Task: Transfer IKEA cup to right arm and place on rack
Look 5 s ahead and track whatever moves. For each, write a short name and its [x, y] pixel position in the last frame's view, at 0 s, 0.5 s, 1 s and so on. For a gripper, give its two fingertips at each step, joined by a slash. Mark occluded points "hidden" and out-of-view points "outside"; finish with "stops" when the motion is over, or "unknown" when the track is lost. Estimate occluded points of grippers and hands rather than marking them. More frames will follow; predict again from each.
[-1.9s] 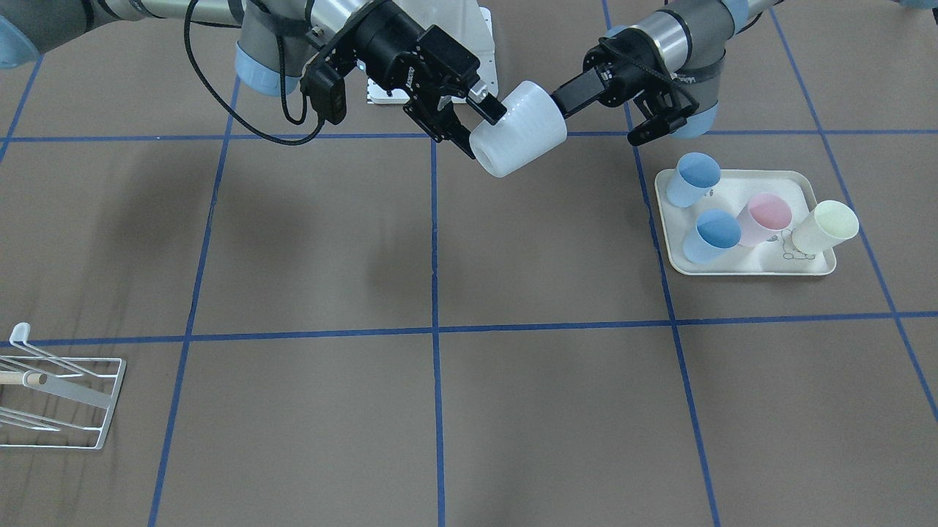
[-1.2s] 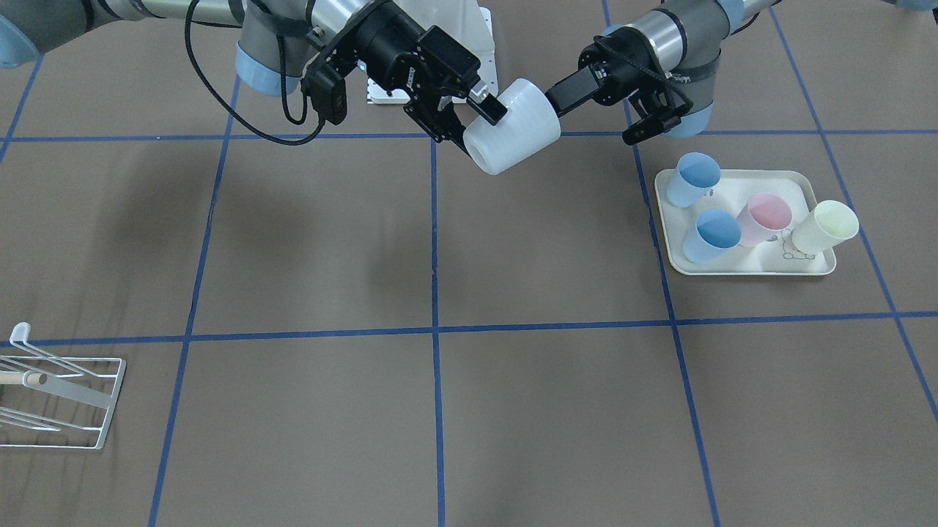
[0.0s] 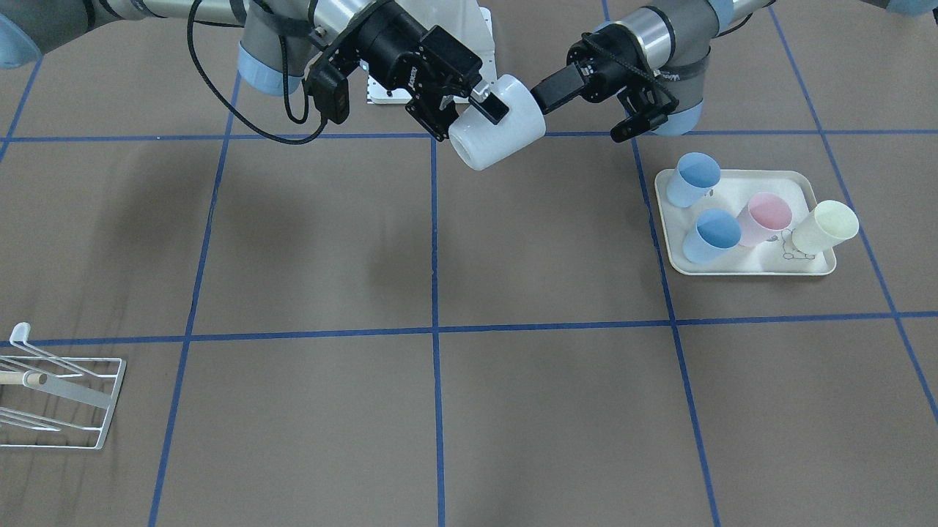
pale grey-white cup: [498, 123] [496, 122] [496, 122] [485, 132] [419, 183] [294, 272] [160, 364] [26, 455] hidden hidden hidden
robot's left gripper: [496, 125]/[496, 124] [493, 124]/[494, 123] [492, 127]/[499, 120] [497, 127]/[518, 106] [498, 129]/[519, 108] [503, 145]/[513, 115] [513, 157]/[505, 122] [538, 155]/[502, 124] [569, 159]/[526, 135] [619, 142]/[565, 128] [640, 138]/[583, 128]
robot's right gripper: [503, 119]/[482, 151] [503, 119]/[483, 151] [504, 129]/[488, 153] [487, 141]/[472, 165] [435, 185]/[415, 211] [312, 271]/[281, 292] [175, 370]/[125, 374] outside outside outside outside

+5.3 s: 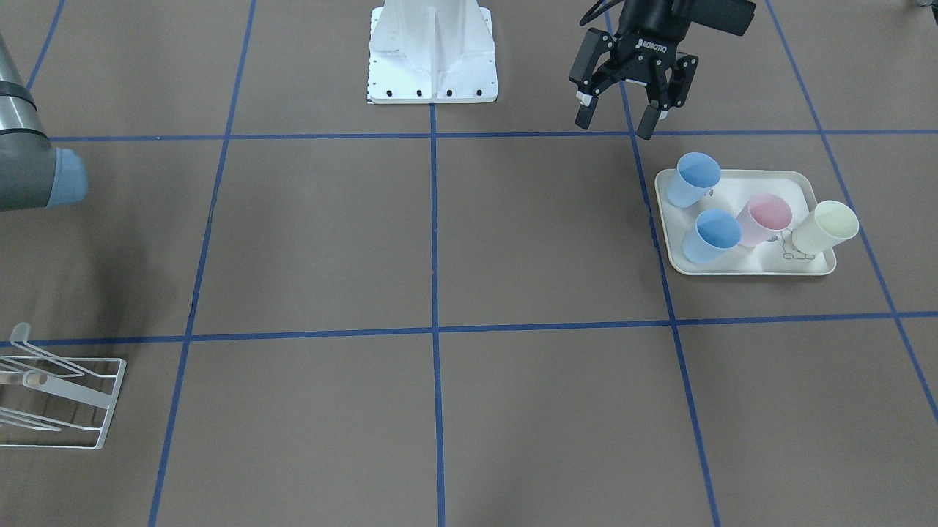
robot's left gripper: [640, 138]/[584, 128] [640, 139]/[584, 129] [639, 140]/[583, 130] [639, 141]/[583, 131] [639, 141]/[583, 132] [639, 141]/[582, 131] [639, 141]/[582, 131] [638, 140]/[582, 130] [652, 143]/[596, 135] [747, 145]/[685, 144] [855, 128]/[791, 128]
robot's right gripper: outside outside outside outside outside outside outside outside outside outside [137, 323]/[76, 328]

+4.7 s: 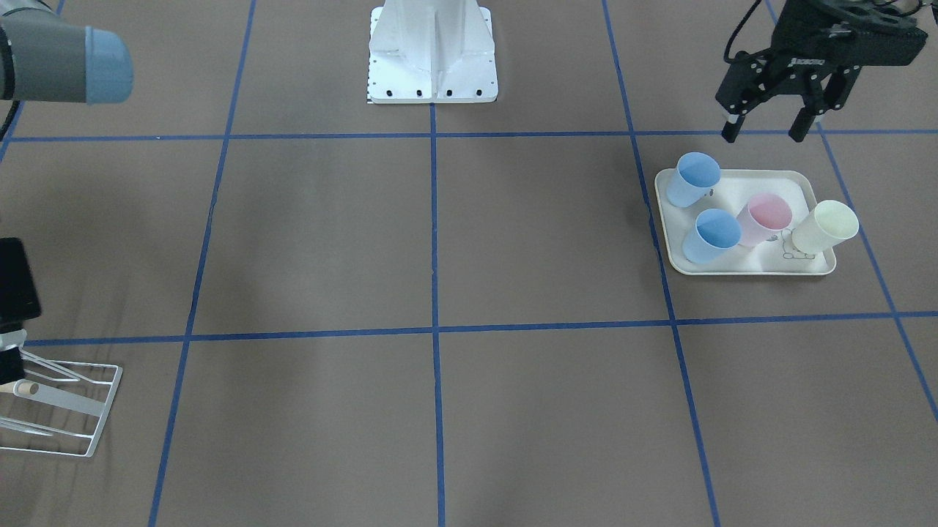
cream cup: [825, 227] [825, 227] [825, 227] [825, 227] [825, 227] [825, 227] [825, 227] [825, 227] [834, 229] [872, 237] [910, 245]
robot's left gripper: [803, 137]/[740, 137] [901, 133]/[835, 132] [926, 176]/[867, 173] [926, 216]/[873, 213] [925, 226]/[877, 225] [911, 222]/[867, 223] [883, 217]/[840, 216] [863, 218]/[828, 216] [841, 221]/[840, 221] [893, 216]/[891, 216] outside
robot's right gripper: [25, 376]/outside [221, 284]/[166, 294] [355, 225]/[306, 242] [429, 180]/[383, 203] [461, 146]/[420, 177] [464, 141]/[425, 173] [464, 143]/[425, 174] [463, 144]/[424, 174] [462, 146]/[423, 175] [462, 145]/[423, 175] [468, 136]/[432, 168]

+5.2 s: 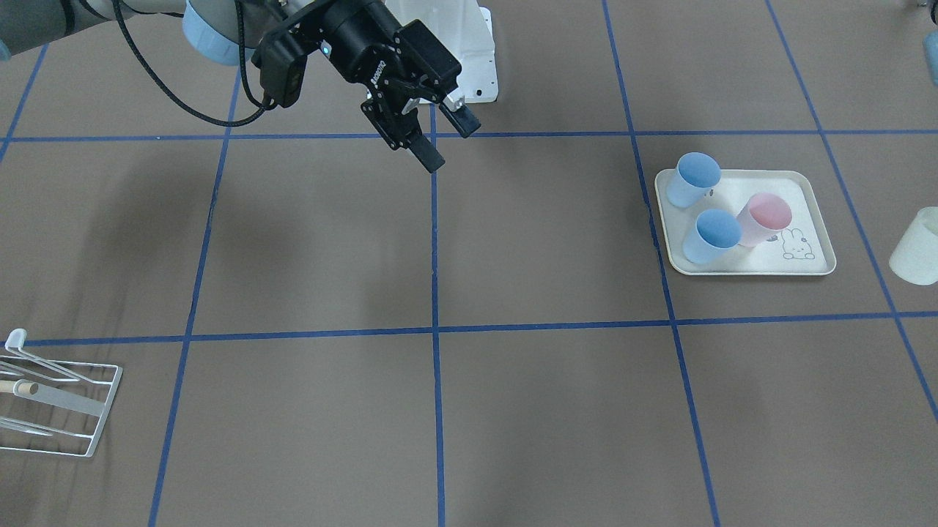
cream cup: [923, 247] [858, 259] [783, 247] [683, 173] [583, 99] [552, 90] [524, 84] [505, 84] [491, 88] [478, 91] [473, 90]
robot's left gripper: outside [878, 249]/[878, 249] [772, 243]/[773, 243] [654, 179]/[654, 179] [571, 102]/[572, 101] [540, 89]/[541, 88] [510, 85]/[511, 84] [497, 91]/[498, 90] [485, 96]/[486, 95] [469, 96]/[470, 96] [463, 95]/[464, 94]
robot's right gripper: [472, 134]/[439, 167] [473, 131]/[446, 165] [473, 123]/[449, 158] [472, 105]/[453, 145] [473, 87]/[458, 130] [469, 68]/[461, 113] [470, 68]/[462, 113] [470, 85]/[461, 125] stops

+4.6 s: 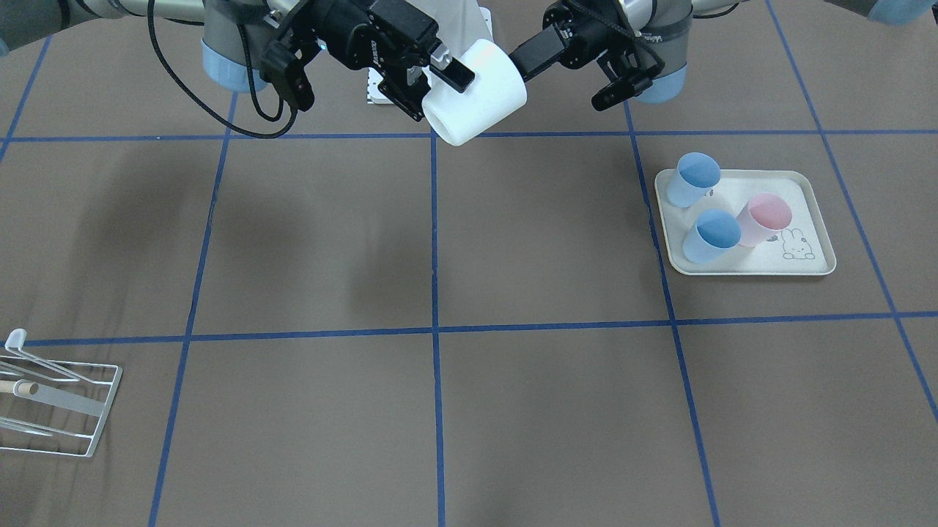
cream cup: [475, 92] [472, 89] [470, 86] [434, 128] [384, 189] [251, 308] [128, 402] [42, 413] hidden hidden hidden
robot's left gripper: [467, 96]/[468, 96] [463, 94]/[464, 94] [464, 95]/[468, 90] [471, 99]/[490, 72] [494, 122]/[503, 85] [526, 163]/[512, 127] [553, 162]/[517, 136] [560, 164]/[520, 143] [574, 165]/[528, 148] [636, 160]/[578, 152] [648, 162]/[589, 156]
robot's right gripper: [470, 86]/[462, 126] [472, 88]/[464, 126] [473, 95]/[466, 126] [450, 113]/[444, 145] [395, 194]/[378, 222] [298, 311]/[258, 324] [124, 441]/[74, 431] outside outside outside outside

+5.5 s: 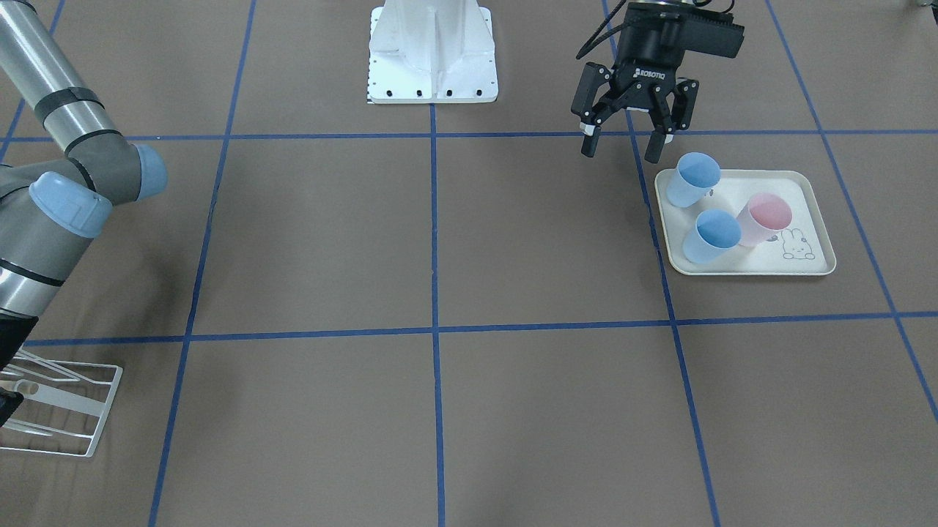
robot's left gripper: [649, 163]/[590, 157] [649, 164]/[591, 159] [649, 165]/[590, 159] [648, 165]/[590, 159] [648, 166]/[590, 160] [648, 166]/[590, 160] [647, 166]/[589, 160] [647, 165]/[589, 160] [647, 165]/[589, 160] [647, 166]/[589, 160] [687, 171]/[627, 168]

